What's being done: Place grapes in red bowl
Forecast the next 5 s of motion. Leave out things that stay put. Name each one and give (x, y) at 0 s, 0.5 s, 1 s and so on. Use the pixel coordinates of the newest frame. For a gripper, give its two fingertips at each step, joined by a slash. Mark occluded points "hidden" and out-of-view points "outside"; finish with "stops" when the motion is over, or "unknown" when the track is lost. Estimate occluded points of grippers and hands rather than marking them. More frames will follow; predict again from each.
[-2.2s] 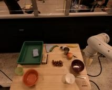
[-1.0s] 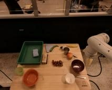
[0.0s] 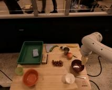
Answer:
robot's right gripper: (83, 64)/(80, 52) (79, 63)/(75, 51) (77, 63)/(74, 52) (75, 63)/(71, 51) (73, 63)/(69, 52) (71, 64)/(67, 52) (69, 64)/(65, 53) (67, 64)/(63, 53) (66, 65)/(62, 55) (65, 66)/(61, 56) (64, 67)/(61, 57)

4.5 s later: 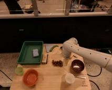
robot's right gripper: (65, 66)/(61, 56) (64, 67)/(61, 57) (63, 68)/(60, 57) (63, 68)/(60, 58) (62, 68)/(59, 58) (62, 69)/(59, 59) (62, 69)/(59, 59) (62, 69)/(59, 59) (62, 69)/(59, 60) (63, 69)/(60, 59) (62, 66)/(60, 62)

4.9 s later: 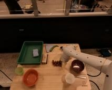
bunch of dark red grapes: (58, 63) (58, 63) (58, 63) (58, 63) (58, 63) (58, 62) (57, 63) (55, 64) (52, 66) (48, 67) (45, 69)
robot's right gripper: (62, 67)/(60, 61) (62, 67)/(60, 61) (62, 62)/(62, 61) (62, 61)/(61, 60) (61, 61)/(61, 60) (59, 61)/(59, 60) (57, 62)/(57, 61) (55, 63)/(55, 62) (52, 64)/(51, 64) (49, 66)/(49, 65) (44, 67)/(44, 67)

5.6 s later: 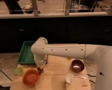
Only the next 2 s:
bunch of dark red grapes: (40, 71) (39, 72) (39, 73) (39, 74) (39, 74)
robot's right gripper: (40, 69)/(39, 69) (38, 71)/(37, 70) (36, 72)/(35, 72) (36, 73)/(35, 72) (35, 73)/(34, 73)

